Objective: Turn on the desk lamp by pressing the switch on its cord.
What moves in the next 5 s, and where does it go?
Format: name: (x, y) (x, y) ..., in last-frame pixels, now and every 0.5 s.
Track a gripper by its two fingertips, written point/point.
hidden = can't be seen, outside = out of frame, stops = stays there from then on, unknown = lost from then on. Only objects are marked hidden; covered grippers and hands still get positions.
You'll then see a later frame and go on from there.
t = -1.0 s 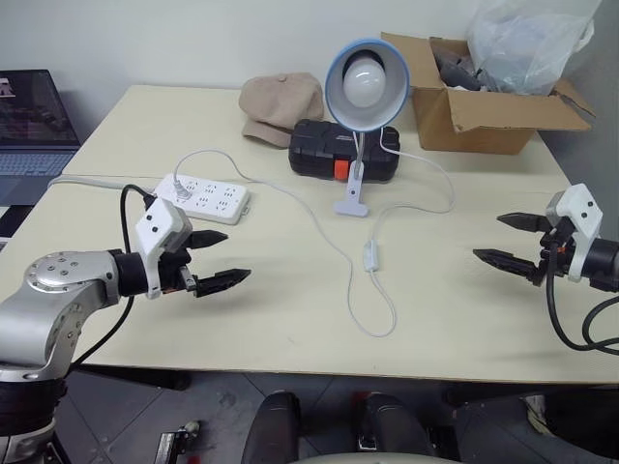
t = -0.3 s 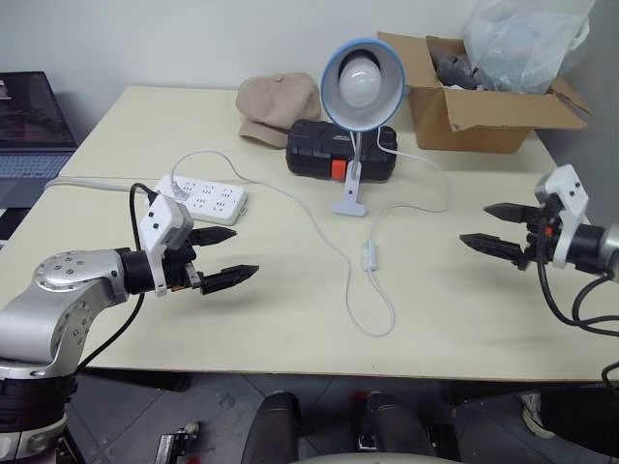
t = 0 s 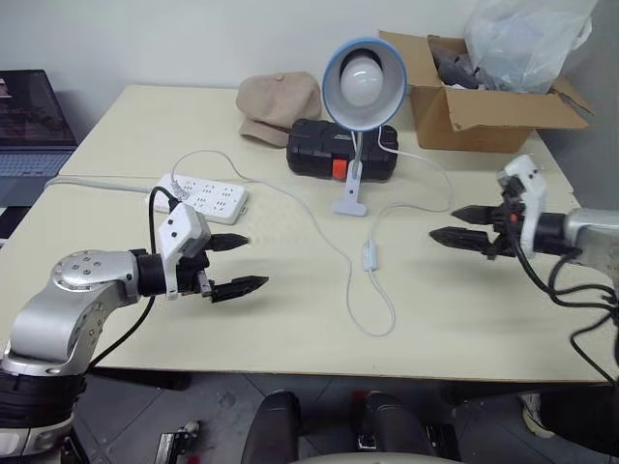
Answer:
white inline cord switch: (369, 256) (369, 256) (366, 255) (364, 252) (366, 246) (372, 220) (360, 209) (352, 218) (350, 221) stops
left gripper: (249, 240)/(269, 278) (275, 249)/(289, 291) (282, 250)/(296, 293) (281, 246)/(296, 289) (274, 235)/(290, 278) (292, 209)/(308, 247) (326, 212)/(339, 236) (339, 212)/(351, 229) (346, 218)/(356, 230) (352, 226)/(359, 231) (353, 227)/(360, 232)
right gripper: (451, 214)/(429, 233) (381, 239)/(371, 240) (362, 245)/(354, 241) (358, 241)/(351, 236) (360, 236)/(355, 232) (367, 210)/(363, 207) (353, 197)/(349, 193) (345, 205)/(341, 201) (342, 208)/(338, 204) stops

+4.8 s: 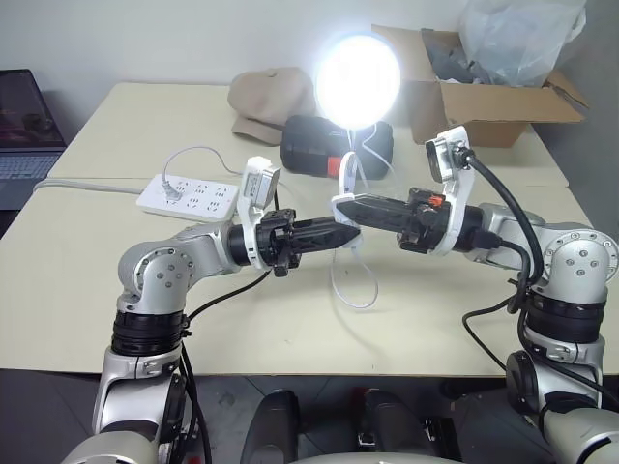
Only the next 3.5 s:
white inline cord switch: (347, 222) (346, 218) (349, 217) (358, 219) (368, 222) (370, 228) (366, 229) (363, 229)
left gripper: (354, 228)/(361, 231) (351, 226)/(358, 234) (345, 227)/(354, 243) (339, 233)/(348, 258) (333, 238)/(343, 273) (320, 241)/(332, 276) (309, 237)/(325, 270) (280, 222)/(301, 253)
right gripper: (339, 209)/(336, 205) (338, 205)/(334, 201) (342, 204)/(338, 200) (353, 208)/(349, 204) (363, 212)/(360, 208) (378, 215)/(368, 217) (395, 209)/(374, 220) (412, 210)/(389, 234)

